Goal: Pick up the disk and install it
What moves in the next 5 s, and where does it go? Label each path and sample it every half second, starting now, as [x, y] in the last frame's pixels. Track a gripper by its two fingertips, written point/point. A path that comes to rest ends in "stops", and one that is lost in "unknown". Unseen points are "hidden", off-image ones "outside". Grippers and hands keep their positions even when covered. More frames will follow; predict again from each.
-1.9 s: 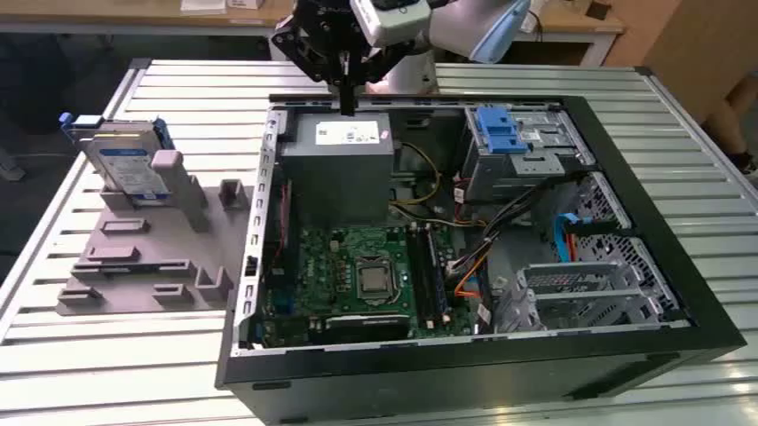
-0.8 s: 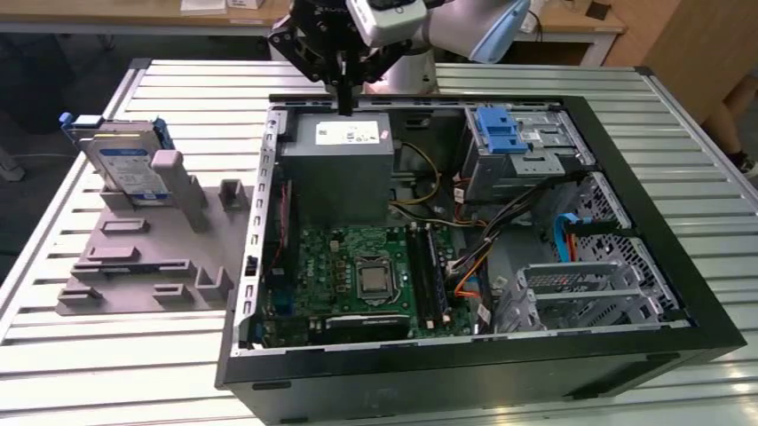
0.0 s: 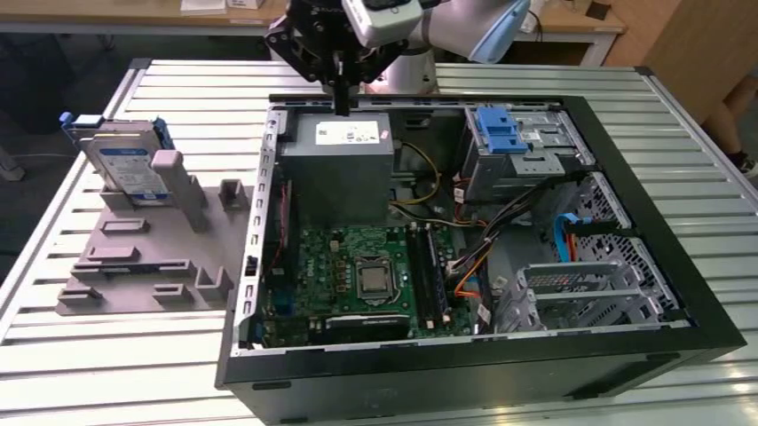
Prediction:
gripper: [346, 112]/[345, 112] [345, 112]/[344, 112] [343, 112]/[342, 112] [342, 112]/[341, 112] [340, 112]/[340, 112] [339, 113]/[338, 113] [337, 113]/[336, 113] [334, 113]/[333, 113] [330, 113]/[330, 113] [326, 113]/[326, 113] [320, 113]/[320, 113]

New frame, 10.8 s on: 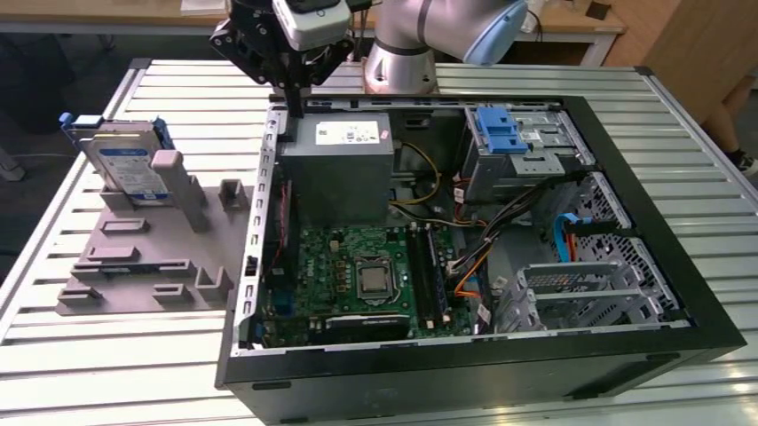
gripper: [301, 114]/[301, 114] [301, 114]/[301, 114] [301, 114]/[301, 114] [301, 114]/[301, 114] [298, 114]/[297, 114] [296, 114]/[295, 114] [295, 114]/[295, 114] [295, 114]/[294, 114] [291, 115]/[290, 115] [281, 115]/[280, 115] [269, 114]/[269, 114]

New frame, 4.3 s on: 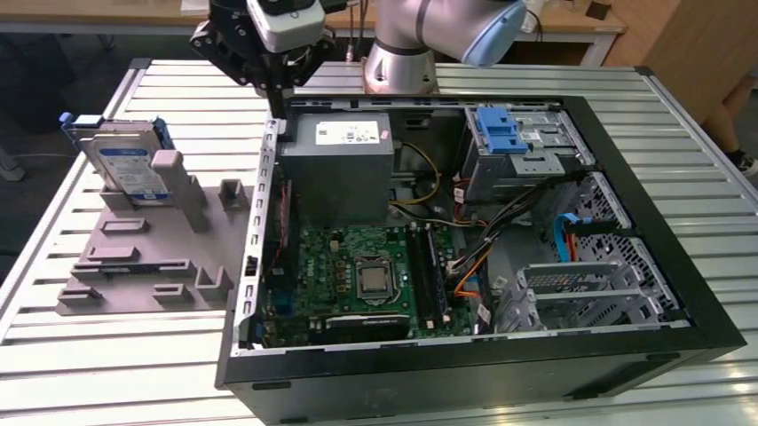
gripper: [285, 115]/[285, 115] [274, 114]/[273, 114] [262, 112]/[262, 112] [251, 111]/[251, 111] [244, 107]/[243, 107] [241, 100]/[240, 100] [233, 95]/[233, 95] [218, 94]/[218, 94] [201, 94]/[200, 94] [188, 93]/[188, 93] [182, 92]/[182, 92]

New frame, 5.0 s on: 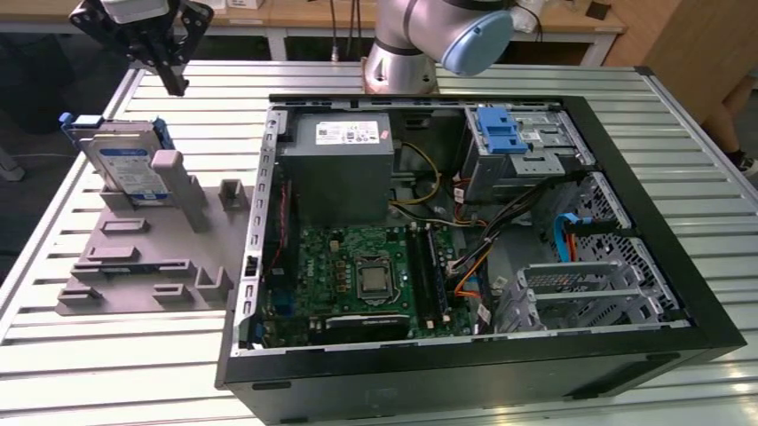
gripper: [182, 92]/[182, 92] [173, 92]/[172, 92] [159, 93]/[158, 93] [143, 92]/[143, 92] [128, 92]/[128, 92] [115, 93]/[114, 93] [109, 95]/[108, 95] [95, 98]/[94, 98] [76, 100]/[76, 100] stops

